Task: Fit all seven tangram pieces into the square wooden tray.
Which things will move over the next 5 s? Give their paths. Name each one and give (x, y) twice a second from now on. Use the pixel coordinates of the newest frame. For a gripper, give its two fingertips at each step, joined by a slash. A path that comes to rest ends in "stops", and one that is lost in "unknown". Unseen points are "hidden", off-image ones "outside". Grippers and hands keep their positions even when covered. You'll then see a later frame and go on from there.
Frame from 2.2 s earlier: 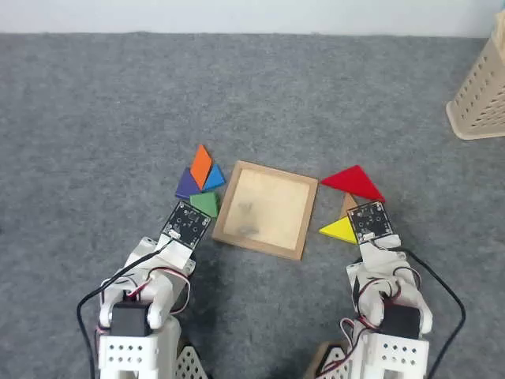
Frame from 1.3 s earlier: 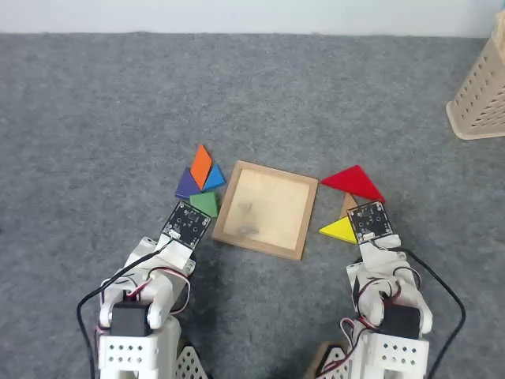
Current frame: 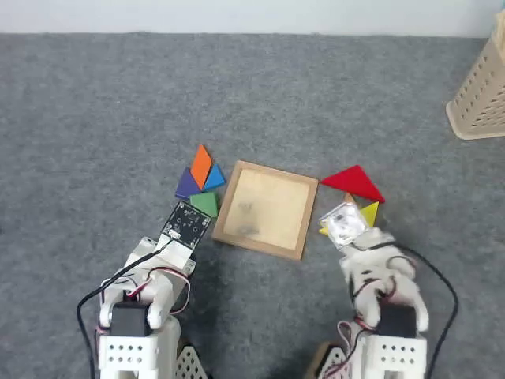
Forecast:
large red triangle: (355, 182) (355, 182) (355, 182) hidden (355, 182) (353, 182) (350, 179) (354, 172) (346, 174) (310, 184) (275, 194)
right gripper: (355, 234)/(365, 229) (374, 209)/(407, 190) (339, 189)/(372, 165) (336, 199)/(366, 171) (344, 196)/(371, 172) (344, 196)/(367, 174) (344, 190)/(364, 171) (346, 180)/(367, 165) (335, 181)/(357, 167) (300, 192)/(320, 175) (264, 203)/(282, 183)

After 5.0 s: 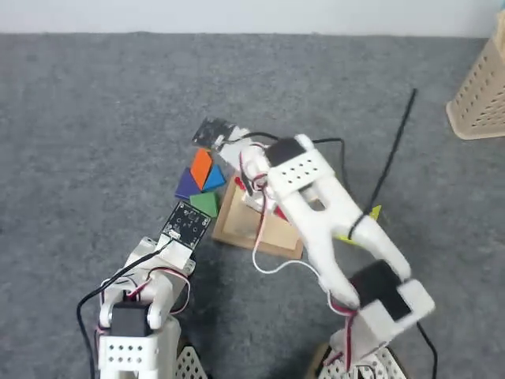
large red triangle: (275, 194) (257, 184) (259, 185) (259, 186) (260, 185) (263, 185) (268, 187) (272, 189) (276, 191) stops
right gripper: (264, 203)/(282, 183) (260, 195)/(275, 175) (261, 189)/(282, 170) (264, 195)/(289, 178) (271, 208)/(297, 192) (285, 198)/(312, 184) (287, 195)/(314, 181) (288, 192)/(316, 178) (293, 192)/(321, 179) (312, 205)/(341, 195) (330, 218)/(361, 210)

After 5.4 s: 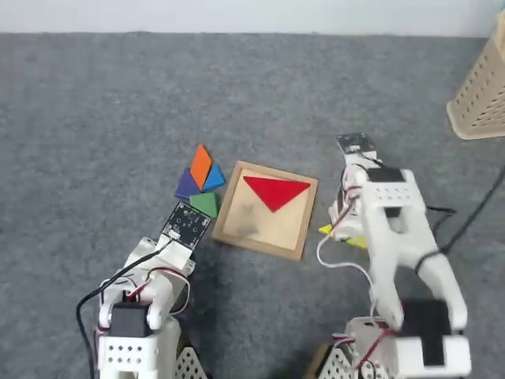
large yellow triangle: (354, 227) (354, 227) (359, 222) (365, 217) (365, 216) (367, 214) stops
right gripper: (345, 228)/(376, 223) (337, 226)/(374, 225) (344, 216)/(379, 219) (357, 210)/(388, 218) (357, 211)/(386, 221) (360, 209)/(389, 219) (374, 205)/(406, 213) (365, 205)/(398, 205) (350, 216)/(384, 211) (346, 219)/(382, 215) (347, 210)/(383, 207)

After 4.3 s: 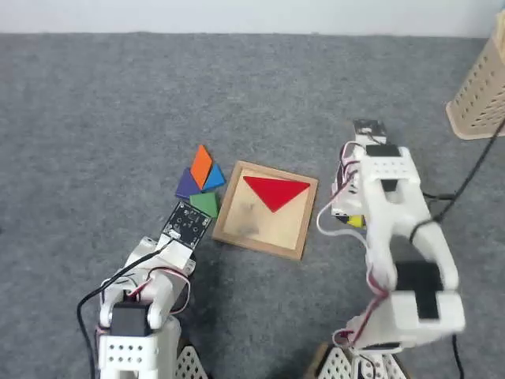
large yellow triangle: (371, 216) (371, 216) (372, 219) (379, 232) (378, 229) (378, 221) (381, 209) (381, 201) (380, 199) (380, 198) (378, 195)
small tan triangle: hidden hidden (348, 202) hidden (350, 217) (351, 215) (352, 211) (353, 209) (348, 209) stops
right gripper: (346, 222)/(381, 219) (346, 214)/(382, 210) (349, 213)/(385, 209) (356, 232)/(391, 227) (367, 223)/(402, 224) (365, 218)/(399, 222) (365, 210)/(398, 216) (366, 201)/(400, 204) (363, 205)/(397, 206) (362, 203)/(396, 204) (362, 191)/(396, 189)

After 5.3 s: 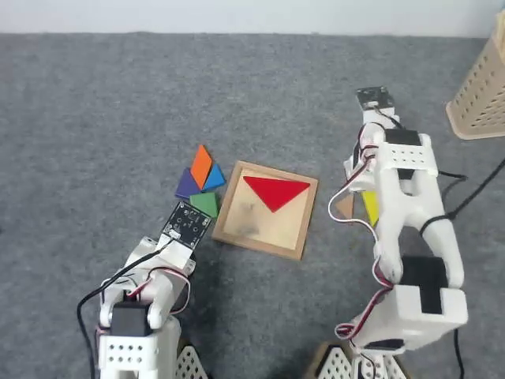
large yellow triangle: (376, 193) (376, 193) (376, 193) (376, 193) (374, 200) (373, 205) (373, 206) (373, 206) (370, 204) (366, 203) (367, 199)
right gripper: (361, 183)/(396, 179) (360, 201)/(394, 195) (358, 207)/(392, 200) (358, 200)/(392, 193) (358, 197)/(393, 192) (358, 197)/(393, 194) (359, 209)/(393, 208) (357, 213)/(392, 211) (357, 213)/(387, 209) (357, 206)/(384, 201) (356, 204)/(383, 195)

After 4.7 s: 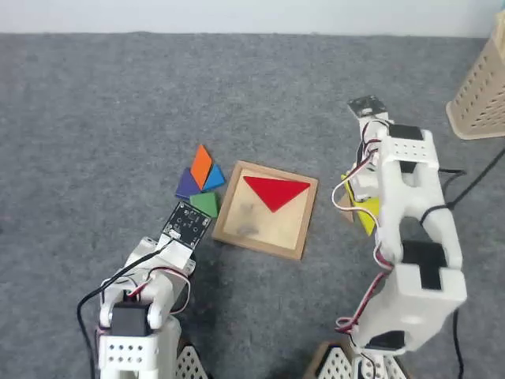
large yellow triangle: (366, 203) (367, 196) (365, 186) (364, 185) (363, 183) (362, 183) (359, 182) (355, 182) (355, 182) (356, 182) (359, 183)
right gripper: (357, 200)/(385, 193) (355, 207)/(382, 196) (357, 201)/(384, 193) (356, 190)/(384, 182) (355, 188)/(382, 178) (353, 190)/(379, 176) (350, 195)/(375, 179) (346, 197)/(370, 177) (345, 195)/(367, 174) (345, 195)/(368, 174) (347, 194)/(371, 175)

